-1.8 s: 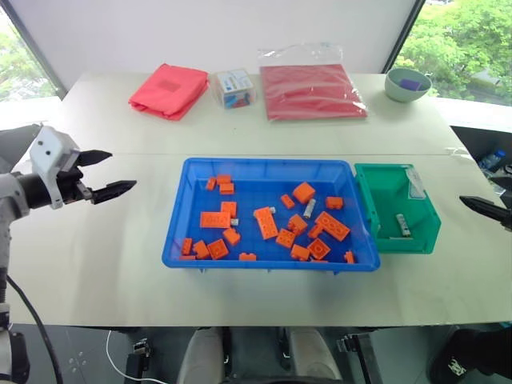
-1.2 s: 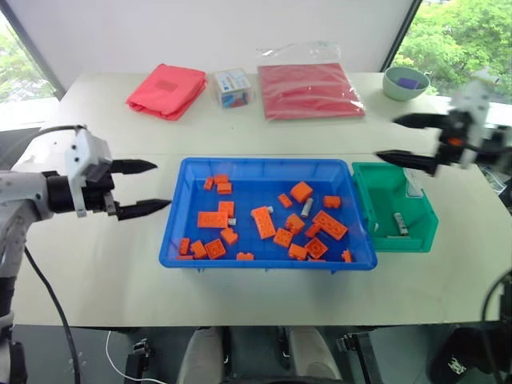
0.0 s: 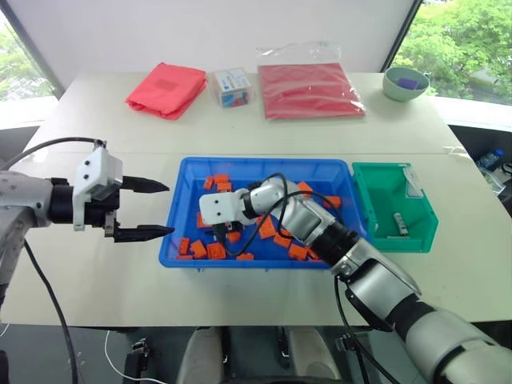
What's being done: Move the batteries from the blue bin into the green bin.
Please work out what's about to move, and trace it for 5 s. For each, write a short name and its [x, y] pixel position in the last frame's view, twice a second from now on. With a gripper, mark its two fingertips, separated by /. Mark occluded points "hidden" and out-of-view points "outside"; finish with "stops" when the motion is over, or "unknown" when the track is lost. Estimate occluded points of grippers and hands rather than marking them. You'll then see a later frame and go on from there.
grey battery: hidden hidden [225, 220] [225, 220] [225, 220] [219, 219] [218, 220] [288, 148] [394, 178] hidden hidden
long orange brick: [212, 219] [229, 191] [245, 193] [248, 195] hidden hidden hidden [253, 195] stops
square orange brick: hidden hidden [222, 207] [222, 207] [222, 207] [214, 208] [213, 200] [218, 197] stops
small orange brick: [232, 234] [230, 234] [230, 234] [230, 234] [230, 234] [239, 228] [245, 225] stops
left gripper: [170, 189]/[175, 230] [170, 184]/[176, 224] [172, 178]/[178, 219] [182, 182]/[186, 222] [185, 180]/[188, 220] [184, 175]/[188, 215] [185, 173]/[189, 214] [197, 182]/[202, 222] [208, 172]/[214, 212] stops
right gripper: [214, 211]/[213, 230] [227, 184]/[225, 200] [233, 167]/[228, 194] [233, 189]/[225, 218] [228, 197]/[218, 229] [223, 211]/[217, 227] [222, 216]/[219, 224] [288, 147]/[286, 154] [396, 181]/[392, 186] [366, 157]/[346, 178] [308, 185]/[292, 210]

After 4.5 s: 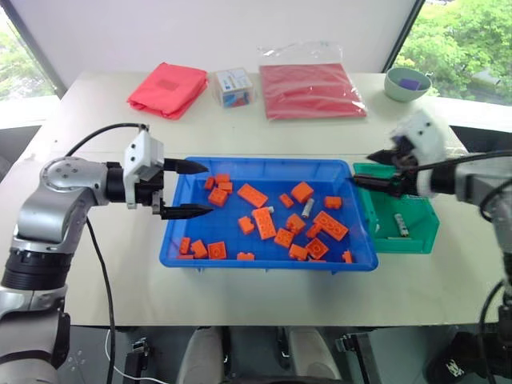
grey battery: [263, 211] [263, 211] [263, 211] [260, 206] hidden hidden [276, 199] [276, 199] [278, 195] [375, 182] hidden
long orange brick: [253, 195] [253, 195] [253, 195] [252, 187] stops
long orange brick: [264, 223] [264, 223] [264, 223] [265, 225] [232, 215] [213, 224] stops
left gripper: [209, 170]/[214, 209] [207, 172]/[213, 212] [206, 175]/[212, 215] [206, 172]/[211, 212] [205, 169]/[211, 209] [205, 169]/[211, 209] [208, 163]/[214, 203] [209, 167]/[215, 208] [209, 169]/[215, 210] [215, 168]/[219, 209] [220, 166]/[224, 206]
right gripper: [366, 157]/[346, 178] [308, 185]/[292, 210] [272, 207]/[258, 231] [277, 197]/[256, 226] [243, 184]/[223, 215] [245, 176]/[229, 204] [272, 180]/[267, 211] [277, 185]/[278, 211] [277, 183]/[280, 205] [380, 172]/[368, 192] [383, 185]/[367, 206]

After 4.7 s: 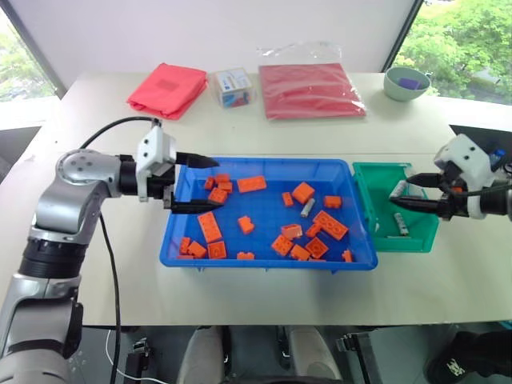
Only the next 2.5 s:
grey battery: [398, 190] hidden hidden hidden hidden [394, 211]
grey battery: [309, 208] [309, 208] [309, 208] [322, 207] [354, 203] [383, 203]
right gripper: [405, 180]/[389, 199] [368, 188]/[352, 210] [331, 196]/[315, 221] [331, 194]/[313, 218] [371, 180]/[348, 204] [403, 174]/[380, 197]

